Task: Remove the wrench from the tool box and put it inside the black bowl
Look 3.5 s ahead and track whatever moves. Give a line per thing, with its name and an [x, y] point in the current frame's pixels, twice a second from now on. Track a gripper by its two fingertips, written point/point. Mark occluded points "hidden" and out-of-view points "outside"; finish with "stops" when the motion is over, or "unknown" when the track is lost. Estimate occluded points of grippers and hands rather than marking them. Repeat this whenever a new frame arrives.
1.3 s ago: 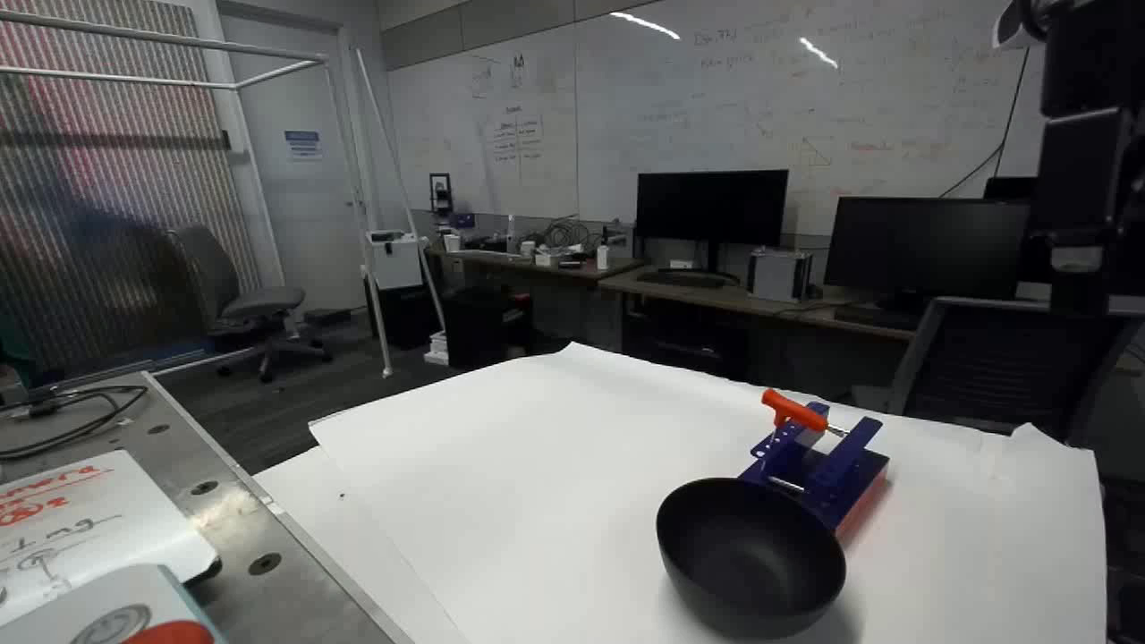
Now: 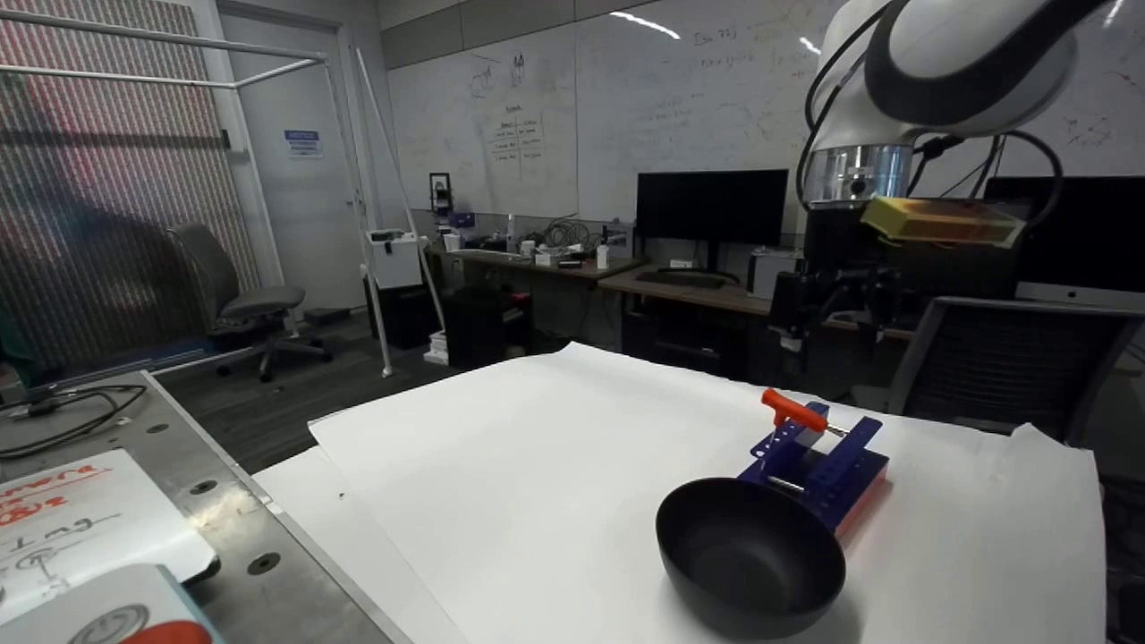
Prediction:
orange T-handle wrench: [793, 429] [793, 429] [793, 429] [801, 398] [814, 345] [811, 399] [791, 473] [764, 500]
blue tool box: [816, 474] [816, 474] [816, 474] [807, 471] [793, 465] stops
gripper: [861, 364]/[800, 373] [828, 401]/[770, 412] [813, 422]/[785, 429] [800, 411]/[787, 414] [812, 320]/[798, 319] [849, 376]/[833, 371] [791, 486]/[776, 481] [777, 476]/[730, 458]

